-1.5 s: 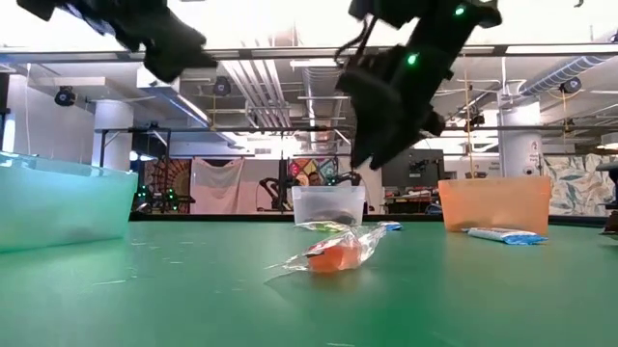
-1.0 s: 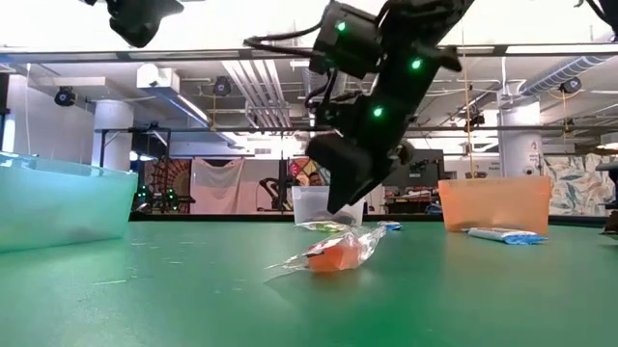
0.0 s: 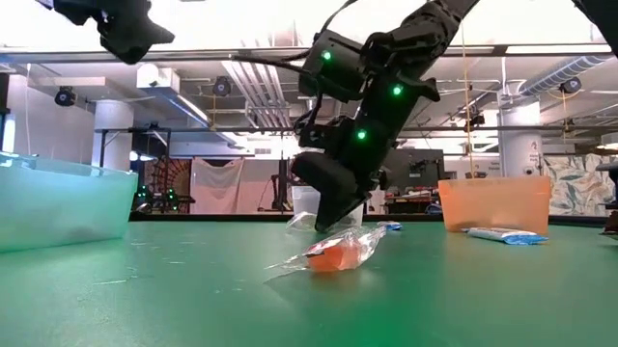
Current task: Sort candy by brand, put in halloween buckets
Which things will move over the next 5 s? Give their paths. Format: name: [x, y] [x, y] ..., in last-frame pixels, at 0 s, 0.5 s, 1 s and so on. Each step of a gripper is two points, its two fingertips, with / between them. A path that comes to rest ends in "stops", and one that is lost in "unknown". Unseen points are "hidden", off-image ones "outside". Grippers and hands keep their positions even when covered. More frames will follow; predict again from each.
green candy in clear wrapper: [316, 224] [267, 154] [219, 85] [202, 57] [189, 63] [90, 95] hidden hidden hidden hidden hidden
robot's left gripper: [169, 34]/[149, 9] [172, 85]/[153, 64] [188, 64]/[174, 42] [189, 44]/[184, 36] [187, 38]/[187, 38] [102, 60]/[102, 60] [31, 124]/[25, 121] [52, 120]/[37, 111] [154, 61]/[147, 55] [181, 48]/[173, 43] [184, 62]/[176, 59]
robot's right gripper: [325, 233]/[326, 233] [242, 129]/[243, 129] [217, 72]/[217, 72] [214, 64]/[214, 65] [210, 64]/[218, 68] [213, 65]/[230, 74] [225, 83]/[241, 91] [262, 124]/[275, 133] [347, 142]/[335, 156] [375, 173]/[366, 184] [369, 251]/[366, 247]

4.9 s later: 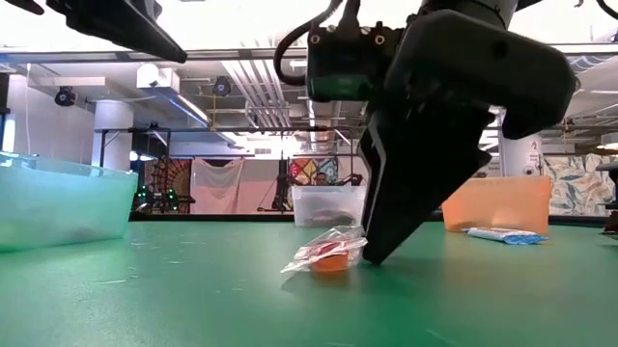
orange candy in clear wrapper: [329, 252] [331, 251] [333, 251] [333, 247] [320, 230] [308, 213] [273, 141] [232, 54] [219, 45] [213, 33] [206, 29]
robot's left gripper: [184, 57]/[175, 54] [186, 90]/[178, 89] [189, 95]/[180, 94] [188, 94]/[180, 94] [188, 95]/[180, 94] [193, 86]/[185, 83] [199, 61]/[186, 47] [208, 55]/[198, 37] [217, 51]/[209, 29] [217, 42]/[213, 32] [210, 42]/[210, 41]
robot's right gripper: [372, 249]/[367, 245] [408, 245]/[408, 245] [348, 213]/[351, 214] [344, 213]/[353, 217] [324, 228]/[338, 236] [321, 238]/[323, 239] [273, 108]/[273, 108] [237, 45]/[237, 45] [221, 23]/[221, 23] [217, 13]/[218, 13] [219, 14]/[223, 15]

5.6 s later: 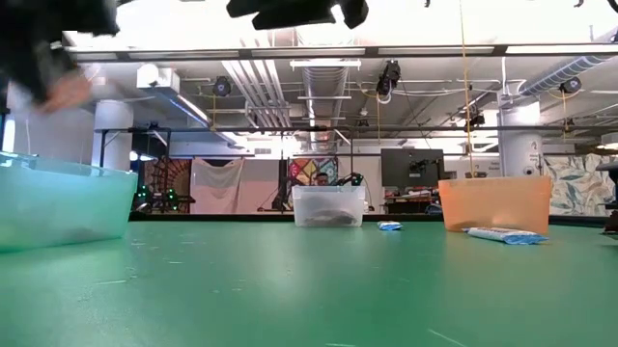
orange candy in clear wrapper: [68, 90] [34, 113] hidden hidden hidden hidden hidden hidden hidden hidden hidden
blue and white candy bar: [505, 235] [505, 235] [505, 235] [505, 235] [508, 236] [507, 234] [473, 219] [446, 224] [436, 235] stops
robot's left gripper: [46, 101]/[46, 101] outside [22, 136]/[6, 129] [105, 104]/[84, 92] [134, 93]/[113, 86] [158, 90]/[140, 86] [160, 89]/[143, 84] [161, 88]/[145, 83] [164, 85]/[148, 79] [233, 55]/[225, 52] [330, 118]/[330, 118]
robot's right gripper: [237, 11]/[257, 23] [236, 19]/[257, 30] [244, 30]/[264, 40] [464, 166]/[483, 161] [479, 208]/[505, 204] [489, 244]/[516, 239] [473, 227]/[480, 226] [424, 177]/[429, 177] [429, 135]/[433, 134] [416, 145]/[419, 145] [442, 202]/[453, 204]

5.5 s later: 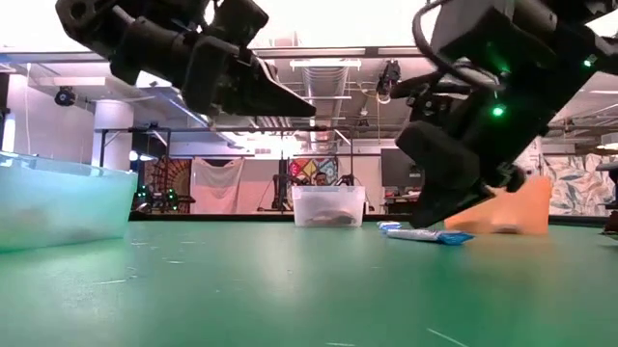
blue and white candy bar: [429, 236] [425, 240] [423, 241] [422, 241] [415, 229] [406, 229] [404, 230] [403, 230] [401, 227] [396, 222] [424, 179]
robot's left gripper: [313, 110]/[313, 110] [304, 131]/[304, 131] [373, 175]/[373, 175] [375, 219]/[375, 219] [371, 243]/[371, 243] [370, 245]/[370, 245] [369, 246]/[369, 246] [369, 246]/[369, 246] [370, 246]/[370, 246] [369, 232]/[369, 232] [355, 146]/[355, 146]
robot's right gripper: [417, 224]/[423, 224] [405, 201]/[406, 201] [460, 194]/[461, 196] [445, 229]/[452, 230] [429, 250]/[443, 246] [398, 223]/[412, 215] [400, 232]/[417, 227] [399, 229]/[415, 224] [401, 226]/[411, 224] [401, 224]/[409, 222] [408, 181]/[416, 181]

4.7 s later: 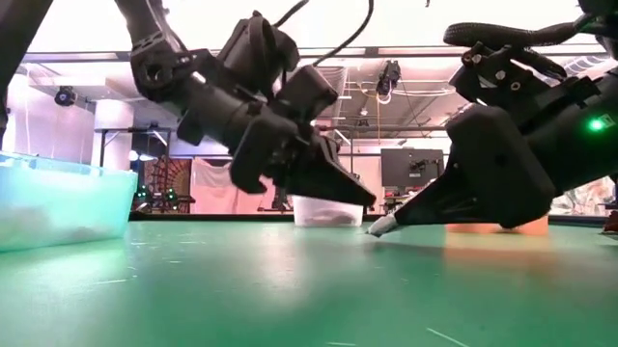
blue and white candy bar: [394, 221] [444, 151] [482, 167] [495, 217] [496, 227] stops
dark brown wrapped candy: [611, 226] [611, 226] [611, 226] [611, 226] [610, 215] [609, 201] [536, 182] [415, 159] [319, 147] [323, 176] [327, 206]
robot's left gripper: [371, 198]/[371, 198] [334, 88]/[334, 88] [279, 36]/[279, 36] [266, 45]/[266, 45] [264, 41]/[264, 41] [264, 40]/[264, 40] [262, 8]/[262, 8] outside outside outside outside
robot's right gripper: [400, 215]/[408, 214] [431, 138]/[439, 139] [468, 144]/[487, 148] [480, 118]/[501, 134] outside outside [558, 130]/[556, 133] [329, 72]/[331, 72] [325, 153]/[327, 153] [323, 167]/[333, 164] [365, 145]/[375, 147]

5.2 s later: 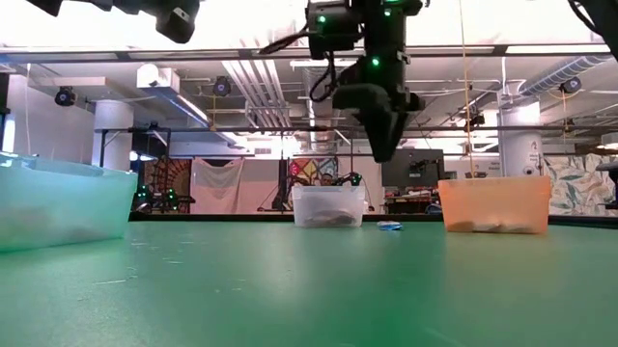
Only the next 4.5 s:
blue and white candy bar: [389, 226] [408, 228] [426, 231] [445, 234] [445, 234] [445, 234] [440, 234] [434, 234] [443, 179] [468, 181]
robot's right gripper: [382, 159]/[388, 158] [388, 204]/[388, 204] [392, 225]/[392, 224] [428, 178]/[428, 178] [442, 195]/[442, 195] [445, 220]/[446, 217] [455, 266]/[457, 258] [446, 255]/[448, 252] [427, 173]/[429, 175] [484, 149]/[486, 150]

